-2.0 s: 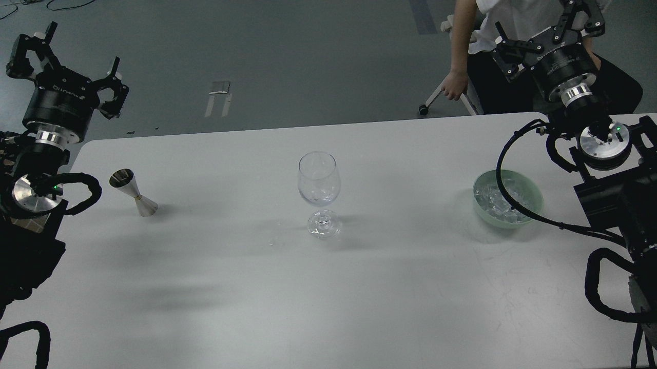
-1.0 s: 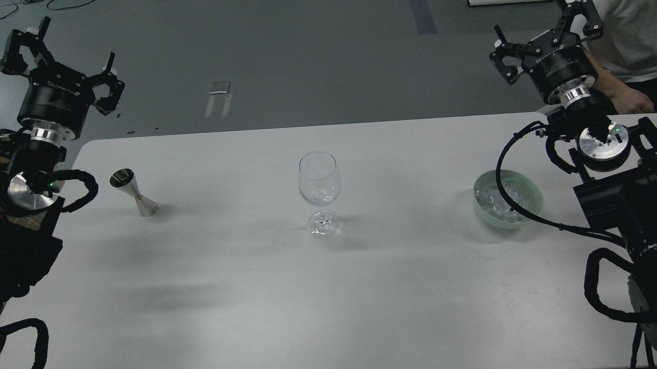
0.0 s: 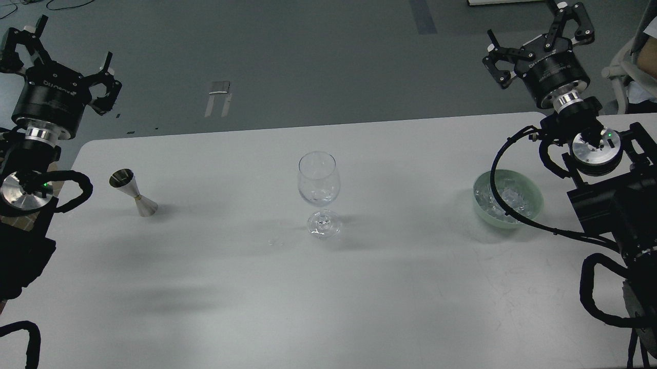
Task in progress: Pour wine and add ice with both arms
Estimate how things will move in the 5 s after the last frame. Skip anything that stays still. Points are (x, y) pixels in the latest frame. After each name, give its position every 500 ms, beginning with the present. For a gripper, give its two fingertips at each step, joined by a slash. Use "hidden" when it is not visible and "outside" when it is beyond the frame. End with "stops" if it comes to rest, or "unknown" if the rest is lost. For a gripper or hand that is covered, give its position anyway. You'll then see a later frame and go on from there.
robot's left gripper: (44, 20)/(104, 52) (42, 30)/(100, 61) (62, 40)/(119, 71) (50, 131)/(109, 154) (82, 205)/(126, 214) (96, 213)/(138, 218) (107, 206)/(145, 208) (110, 198)/(144, 199) (114, 201)/(144, 200) (117, 197)/(147, 197) (122, 188)/(150, 188)
robot's right gripper: (544, 1)/(492, 33) (546, 1)/(494, 33) (547, 4)/(495, 36) (546, 12)/(494, 43) (545, 15)/(493, 46) (547, 24)/(496, 54) (547, 31)/(496, 61) (551, 40)/(502, 70) (550, 42)/(501, 72) stops

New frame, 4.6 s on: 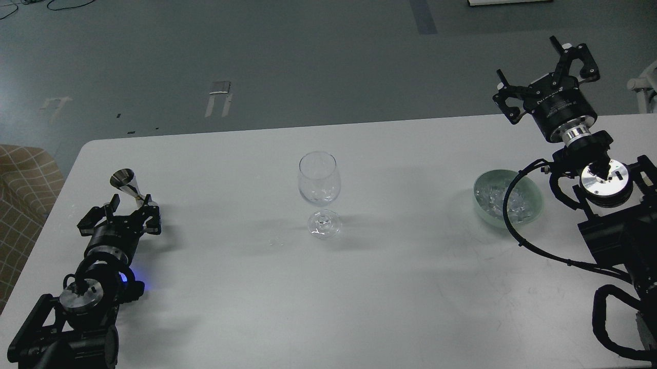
steel jigger: (134, 193) (134, 193) (134, 192) (134, 188) (133, 181) (136, 154) (162, 115) (212, 104) (271, 116) (277, 125) (276, 130)
robot's left gripper: (119, 195)/(148, 195) (122, 189)/(150, 190) (130, 185)/(149, 185) (135, 180)/(145, 180) (133, 175)/(142, 175) (134, 144)/(140, 144) (163, 103)/(170, 104) (220, 91)/(222, 92) (285, 110)/(288, 112) (289, 115)/(291, 117) (287, 114)/(290, 117)
robot's right gripper: (550, 42)/(501, 72) (546, 44)/(498, 74) (546, 44)/(498, 74) (549, 44)/(501, 75) (551, 45)/(503, 76) (553, 46)/(504, 76) (556, 48)/(507, 79) (559, 52)/(511, 82) (563, 51)/(515, 82) stops

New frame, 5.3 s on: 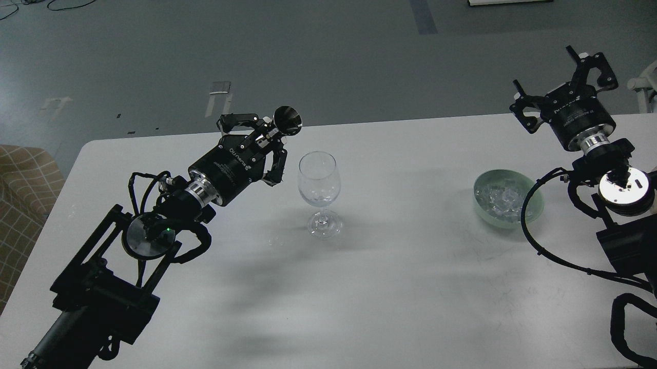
steel jigger: (274, 132) (278, 136) (282, 139) (284, 141) (279, 134) (274, 127) (281, 116) (285, 111) (285, 109) (282, 106) (213, 84)
robot's left gripper: (284, 119)/(287, 122) (287, 120)/(289, 123) (288, 123)/(290, 126) (293, 128)/(295, 131) (287, 118)/(287, 121) (283, 112)/(284, 115) (296, 97)/(296, 100) (304, 92)/(303, 95) (302, 95)/(300, 97) (300, 96)/(299, 99) (219, 63)/(221, 67)
robot's right gripper: (567, 52)/(518, 82) (567, 51)/(518, 82) (569, 50)/(520, 81) (571, 49)/(521, 80) (573, 49)/(523, 80) (575, 50)/(526, 81) (583, 49)/(532, 80) (587, 48)/(536, 79) (588, 47)/(536, 78) (594, 45)/(542, 77) (593, 46)/(541, 78)

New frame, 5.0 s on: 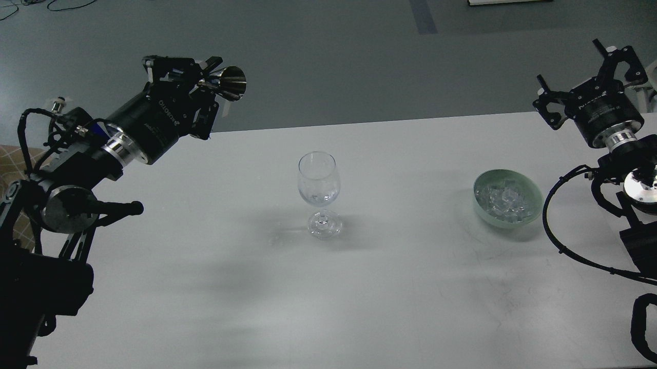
steel jigger: (210, 83) (126, 125) (121, 165) (122, 180) (124, 189) (124, 193) (122, 195) stops
robot's left gripper: (215, 63)/(217, 67) (134, 112)/(138, 115) (133, 161)/(137, 162) (127, 177)/(133, 178) (126, 182)/(134, 184) (125, 184)/(138, 187) (122, 182)/(140, 186) (107, 182)/(142, 190) (86, 165)/(126, 176) (51, 109)/(100, 130) (61, 27)/(115, 59)
robot's right gripper: (593, 46)/(541, 78) (590, 48)/(539, 80) (588, 63)/(539, 94) (593, 63)/(544, 95) (597, 67)/(548, 98) (597, 69)/(548, 100) (597, 70)/(548, 101) (598, 70)/(548, 101) (597, 71)/(548, 102) (618, 62)/(566, 95) (620, 47)/(571, 88)

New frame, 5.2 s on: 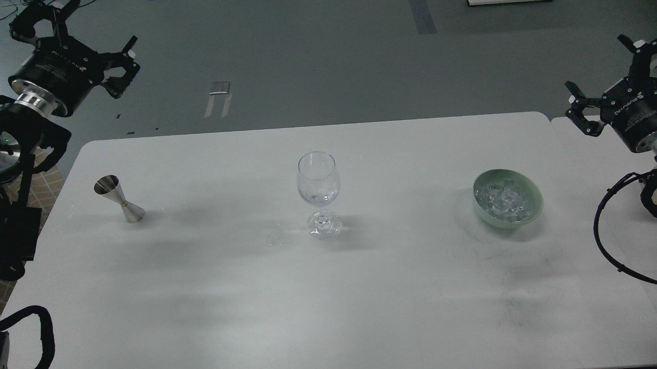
robot's left gripper: outside/(131, 33) outside/(114, 40) (97, 28)/(143, 68) (103, 31)/(151, 69) (101, 31)/(149, 69) (104, 32)/(152, 70) (105, 41)/(152, 77) (104, 40)/(151, 76) (103, 43)/(150, 80) stops
robot's right gripper: (619, 40)/(570, 82) (622, 13)/(595, 63) (540, 22)/(557, 56) (502, 66)/(539, 66) (499, 138)/(530, 130) (506, 181)/(535, 171) (502, 200)/(525, 192) (506, 200)/(527, 193) (510, 205)/(525, 200) (515, 202)/(526, 199) (519, 199)/(520, 199)

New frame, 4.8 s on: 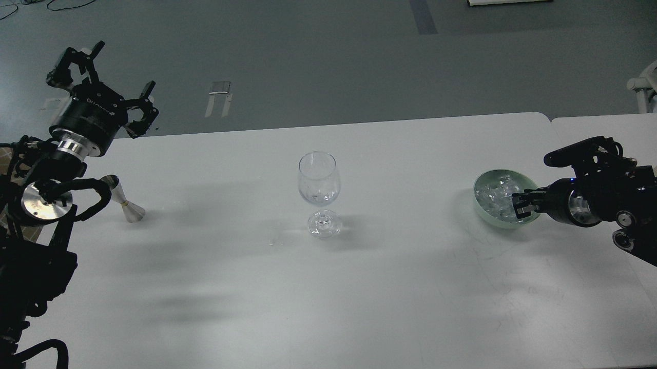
robot's left gripper: (101, 44)/(149, 80) (101, 48)/(148, 84) (102, 50)/(149, 86) (102, 54)/(149, 89) (105, 55)/(151, 90) (103, 57)/(149, 92) stops
robot's right gripper: (519, 200)/(520, 199) (518, 197)/(519, 197) (513, 192)/(516, 191) (507, 193)/(517, 190) (499, 190)/(519, 184) (500, 193)/(520, 187) (495, 199)/(515, 194) (495, 204)/(515, 199) (493, 199)/(514, 192) (515, 203)/(537, 196) (513, 218)/(535, 211)

